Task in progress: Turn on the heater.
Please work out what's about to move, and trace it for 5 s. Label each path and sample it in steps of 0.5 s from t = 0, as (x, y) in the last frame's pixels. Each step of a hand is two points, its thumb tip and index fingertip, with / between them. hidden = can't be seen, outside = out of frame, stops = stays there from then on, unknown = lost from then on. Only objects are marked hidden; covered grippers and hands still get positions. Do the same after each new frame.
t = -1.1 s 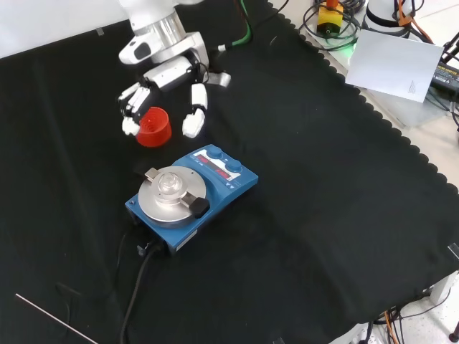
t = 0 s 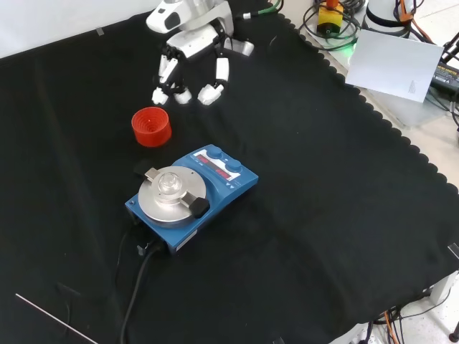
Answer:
white robot hand: (204, 100)/(159, 100) (212, 88)/(175, 94) (218, 82)/(184, 93) (225, 86)/(192, 104) (241, 99)/(213, 126) (247, 104)/(221, 133) (251, 106)/(227, 137) (254, 111)/(232, 144) (256, 116)/(234, 150) (257, 122)/(236, 156) (256, 127)/(236, 161)

